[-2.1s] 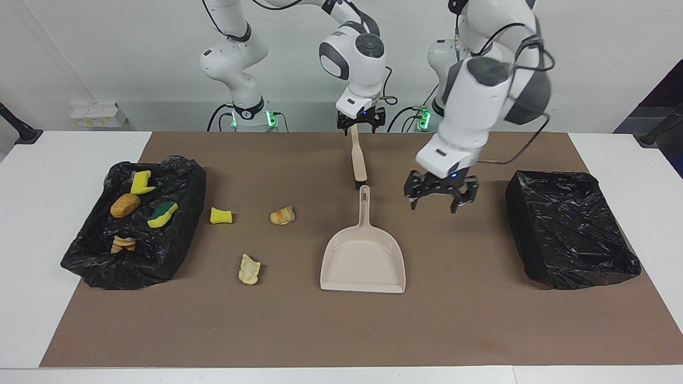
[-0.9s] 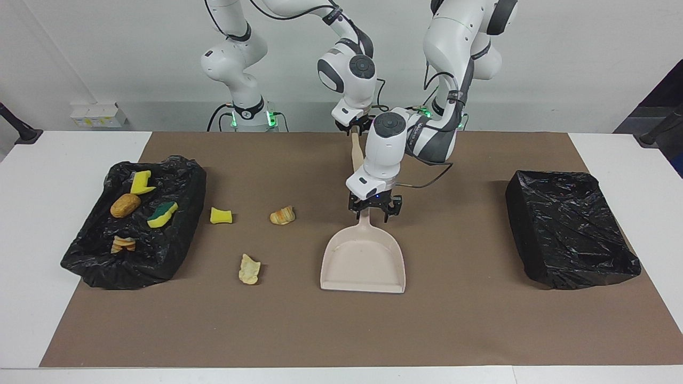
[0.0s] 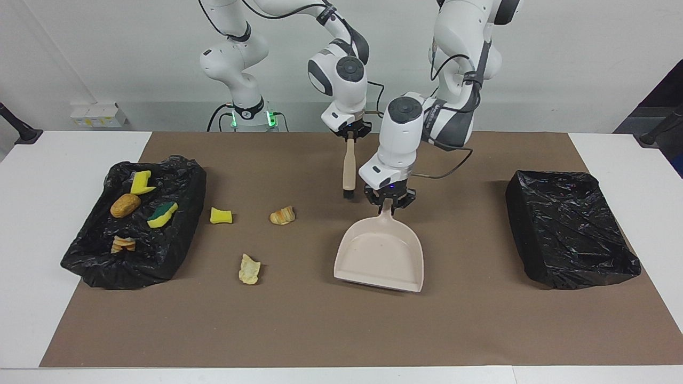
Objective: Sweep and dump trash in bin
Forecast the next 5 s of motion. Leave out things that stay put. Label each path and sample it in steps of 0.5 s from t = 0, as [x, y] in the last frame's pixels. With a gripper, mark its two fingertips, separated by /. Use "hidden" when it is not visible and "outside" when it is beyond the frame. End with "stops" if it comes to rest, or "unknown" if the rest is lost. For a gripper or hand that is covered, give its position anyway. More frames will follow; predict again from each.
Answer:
beige dustpan: [380, 250] [396, 252] [389, 245] [371, 225] [357, 210] [353, 205] stops
beige hand brush: [349, 166] [303, 189] [244, 209] [217, 207] [219, 207] [250, 214] [301, 206] [330, 199] [303, 213] [270, 235] [244, 261]
yellow sponge piece: [221, 215] [221, 215] [221, 215] [219, 215] [227, 215] [254, 218] [306, 210] [341, 201] [317, 216] [285, 240] [262, 260]
small croissant piece: [282, 215] [282, 215] [282, 215] [282, 215] [282, 215] [282, 215] [318, 201] [344, 192] stops
robot's left gripper: [380, 212]/[391, 213] [407, 213]/[418, 217] [410, 210]/[419, 215] [396, 200]/[404, 206] [383, 181]/[388, 187] stops
robot's right gripper: [346, 141]/[353, 141] [303, 155]/[311, 156] [244, 175]/[252, 176] [217, 173]/[225, 174] [219, 173]/[227, 175] [247, 181]/[255, 181] [293, 177]/[301, 175] [316, 169]/[322, 166] [286, 174]/[293, 171] [260, 200]/[268, 197] [239, 226]/[247, 224]

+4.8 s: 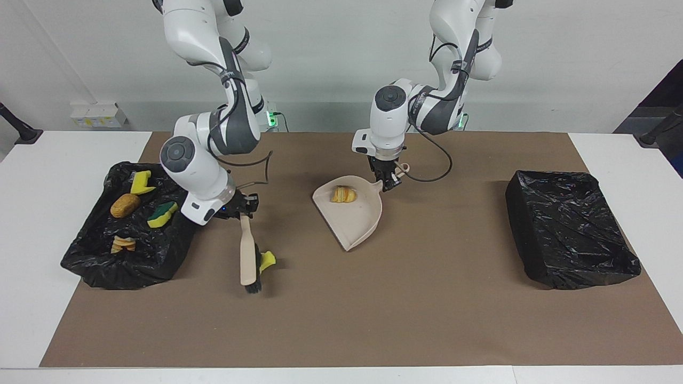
beige dustpan: [351, 208] [351, 208] [351, 208] [351, 208] [352, 209] [353, 210] [355, 211] [373, 212] [437, 208] [518, 202] [585, 192]
beige hand brush: [249, 256] [235, 269] [233, 271] [269, 254] [315, 221] [325, 206] [308, 208] [307, 198] [326, 183] [353, 169] [359, 169]
yellow sponge piece: [266, 260] [251, 259] [242, 252] [275, 237] [319, 208] [336, 194] [334, 196] [351, 196] [410, 191] [485, 184] [547, 179]
small croissant piece: [344, 194] [344, 194] [344, 194] [344, 194] [349, 195] [355, 196] [357, 197] [376, 197] [436, 194] [514, 188] [576, 178]
pale yellow food scrap: hidden [250, 273] [252, 272] [283, 258] [329, 226] [347, 210] [344, 213] [365, 212] [427, 207] [506, 200] [572, 191]
robot's left gripper: [379, 184]/[385, 191] [379, 184]/[385, 191] [379, 184]/[385, 190] [379, 184]/[385, 190] [380, 184]/[386, 191] [380, 184]/[386, 191] [382, 185]/[388, 192] [397, 189]/[403, 196] [458, 186]/[465, 193] [552, 175]/[561, 183] [618, 161]/[630, 167]
robot's right gripper: [242, 219]/[250, 217] [225, 233]/[234, 231] [212, 238]/[221, 236] [248, 220]/[256, 217] [297, 189]/[304, 185] [315, 169]/[322, 166] [288, 175]/[296, 172] [292, 164]/[299, 162] [317, 148]/[324, 148] [343, 141]/[350, 140] [348, 146]/[358, 145]

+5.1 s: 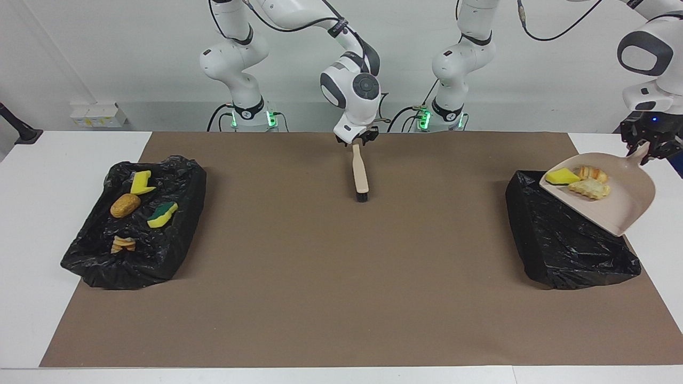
beige dustpan: [603, 189] [633, 191] [620, 182] [621, 167] [582, 174] [515, 209] [448, 239] [396, 263] [365, 278] stops
yellow sponge piece: [562, 177] [581, 183] [557, 183] [540, 183] stops
small croissant piece: [592, 175] [611, 178] [583, 178] [565, 184] hidden hidden [562, 186] stops
pale yellow food scrap: [589, 189] [605, 194] [579, 194] [556, 192] stops
robot's left gripper: [631, 156]/[643, 162] [664, 153]/[677, 159] [654, 145]/[665, 152] [654, 123]/[666, 130] [615, 134]/[627, 140] [535, 168]/[547, 173] [453, 197]/[465, 200] [376, 228]/[386, 229] [360, 240]/[371, 240] [358, 240]/[387, 241] [417, 224]/[451, 224]
robot's right gripper: [346, 145]/[362, 144] [337, 145]/[364, 144] [283, 154]/[315, 151] [207, 166]/[244, 165] [178, 159]/[214, 161] [170, 150]/[206, 153] stops

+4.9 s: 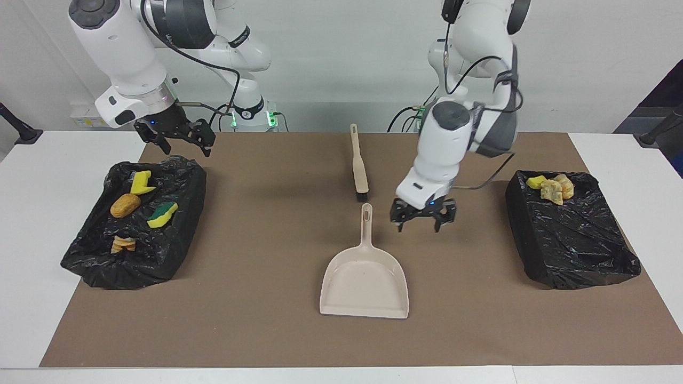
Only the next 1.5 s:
robot's left gripper: [402, 229]/[436, 229] [479, 184]/[517, 185] [521, 141]/[560, 140] [528, 128]/[567, 128]

